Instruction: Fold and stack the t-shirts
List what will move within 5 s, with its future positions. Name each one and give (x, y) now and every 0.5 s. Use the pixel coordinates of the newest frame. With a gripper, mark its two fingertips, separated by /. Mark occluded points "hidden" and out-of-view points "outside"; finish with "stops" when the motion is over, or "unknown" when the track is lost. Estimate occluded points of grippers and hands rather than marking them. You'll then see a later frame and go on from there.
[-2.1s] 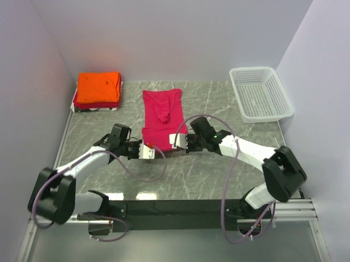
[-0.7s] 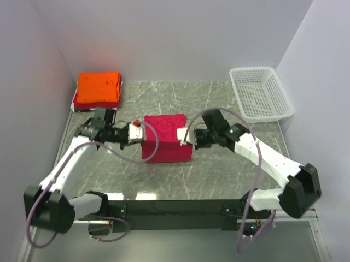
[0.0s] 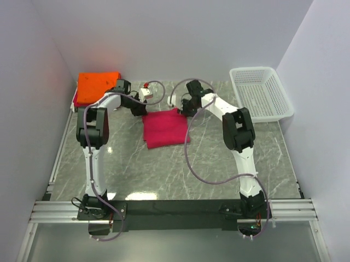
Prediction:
crimson t-shirt: (166, 128) (166, 128) (164, 130) (169, 137) (169, 141) (164, 146) (161, 148) (161, 148) (161, 148) (161, 147) (160, 145)
robot's left gripper: (147, 112)/(147, 114) (135, 105)/(141, 110) (137, 115)/(142, 118) (151, 140)/(154, 145) (153, 148)/(155, 150) (149, 151)/(150, 157) (160, 123)/(161, 131) (169, 127)/(168, 134) (170, 131)/(169, 135) (169, 133)/(169, 133) (164, 125)/(164, 125)
robot's right gripper: (186, 116)/(186, 113) (181, 108)/(183, 104) (176, 140)/(177, 139) (180, 151)/(181, 150) (189, 121)/(190, 120) (183, 120)/(184, 120) (176, 127)/(177, 127) (173, 127)/(175, 127) (172, 129)/(174, 129) (171, 131)/(172, 131) (170, 131)/(171, 131)

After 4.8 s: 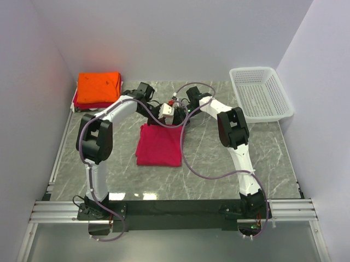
crimson t-shirt: (160, 145) (160, 144) (160, 144) (160, 144) (160, 144) (160, 144) (160, 144) (160, 144) (160, 144) (160, 142) (164, 139)
robot's left gripper: (165, 126)/(165, 126) (164, 126)/(164, 126) (157, 116)/(157, 122) (146, 116)/(149, 120) (146, 122)/(148, 125) (146, 124)/(147, 124) (144, 121)/(145, 123) (144, 124)/(146, 126) (145, 124)/(145, 124) (140, 121)/(140, 122) (139, 114)/(142, 115)
robot's right gripper: (171, 131)/(171, 131) (172, 128)/(174, 128) (187, 118)/(189, 117) (174, 126)/(176, 125) (175, 131)/(177, 131) (175, 131)/(177, 131) (175, 131)/(177, 131) (175, 131)/(177, 131) (176, 131)/(177, 131) (177, 129)/(178, 129) (179, 122)/(182, 121)

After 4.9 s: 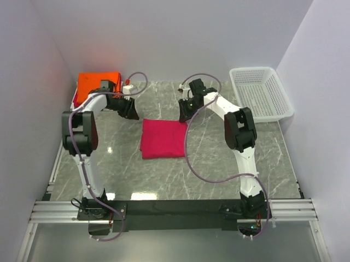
crimson t-shirt: (164, 139) (164, 139) (164, 135) (164, 136) (164, 136) (163, 136) (162, 135) (162, 135) (162, 135) (164, 132) (164, 131)
robot's left gripper: (137, 117)/(140, 118) (162, 120)/(163, 119) (162, 117)/(163, 116) (163, 135)/(164, 134) (159, 144)/(160, 143) (156, 156)/(157, 155) (137, 136)/(140, 136) (95, 127)/(105, 121) (94, 135)/(104, 126) (111, 143)/(119, 133) (137, 139)/(144, 128)
robot's right gripper: (180, 121)/(182, 121) (172, 129)/(174, 130) (174, 118)/(176, 118) (166, 136)/(168, 136) (174, 146)/(175, 147) (174, 154)/(175, 154) (179, 142)/(181, 142) (148, 153)/(151, 147) (148, 158)/(150, 154) (151, 146)/(151, 146) (149, 138)/(149, 138)

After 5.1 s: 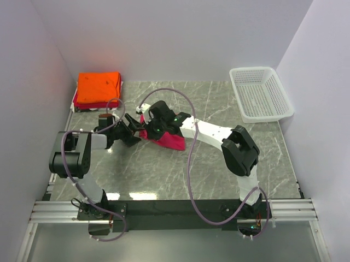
crimson t-shirt: (163, 132) (161, 133) (160, 133) (145, 114) (131, 94) (123, 85) (118, 75) (117, 72) (108, 75) (104, 80) (102, 82)
robot's left gripper: (140, 139)/(147, 128) (147, 130)/(152, 121) (150, 124)/(151, 123) (138, 104)/(139, 104) (124, 77)/(125, 76) (120, 70)/(120, 70) (116, 60)/(117, 60) (115, 57)/(116, 57) (105, 60)/(106, 60) (97, 65)/(98, 66) (89, 70)/(90, 71)
robot's right gripper: (148, 138)/(148, 138) (146, 137)/(146, 137) (144, 135)/(144, 135) (167, 121)/(175, 116) (174, 121)/(182, 117) (174, 122)/(182, 118) (174, 124)/(182, 120) (174, 124)/(182, 120) (174, 124)/(181, 120) (173, 125)/(181, 122) (172, 127)/(180, 124)

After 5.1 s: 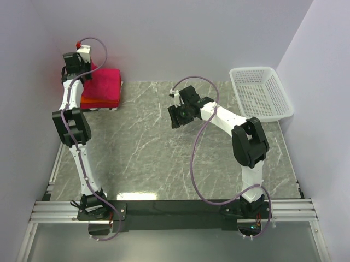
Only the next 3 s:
robot's left gripper: (87, 72)/(90, 72) (59, 69)/(69, 70) (71, 74)/(74, 74) (77, 73)/(79, 73) (73, 77)/(79, 76) (51, 53)/(71, 51) (106, 105)/(123, 109)
robot's right gripper: (172, 127)/(180, 124) (172, 127)/(180, 123) (172, 127)/(179, 124) (173, 130)/(179, 128) (173, 132)/(180, 129) (189, 115)/(200, 111) (213, 131)/(228, 127)

